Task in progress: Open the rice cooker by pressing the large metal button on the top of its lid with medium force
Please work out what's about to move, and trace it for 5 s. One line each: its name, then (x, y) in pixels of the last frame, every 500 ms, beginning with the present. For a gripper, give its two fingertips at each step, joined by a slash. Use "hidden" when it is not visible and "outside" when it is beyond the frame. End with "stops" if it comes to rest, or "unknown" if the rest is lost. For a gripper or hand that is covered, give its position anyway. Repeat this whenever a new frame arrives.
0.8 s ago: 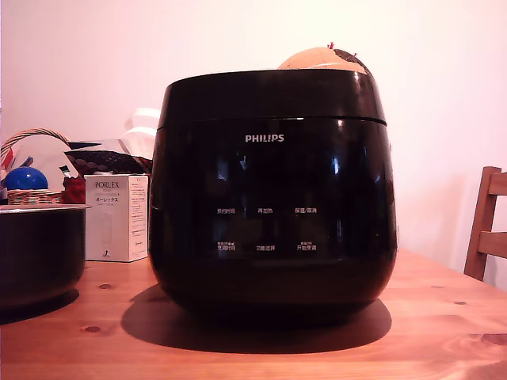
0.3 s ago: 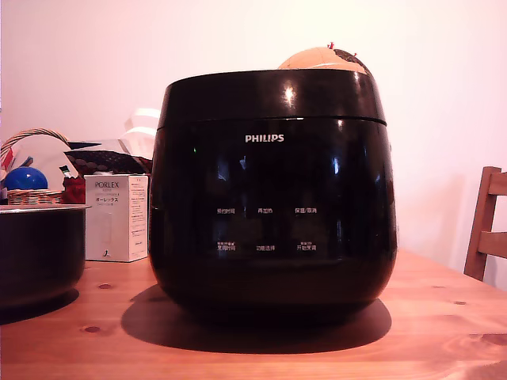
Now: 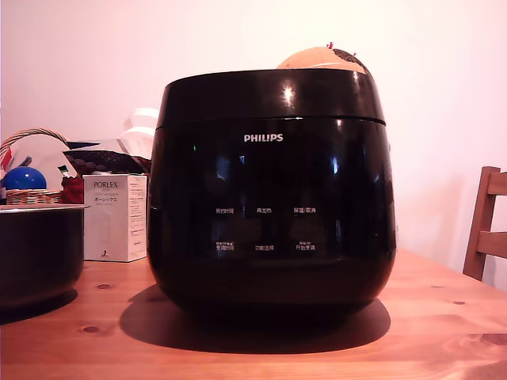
black rice cooker lid: (271, 97) (271, 97) (271, 97) (271, 97) (271, 97) (271, 97) (271, 97) (271, 97) (271, 97) (271, 93) (270, 80)
black robot gripper: outside outside outside outside (271, 34)/(267, 30) (275, 74)/(271, 71) (273, 78)/(269, 74) (282, 80)/(278, 77) (285, 77)/(280, 74) (279, 72)/(274, 69) outside

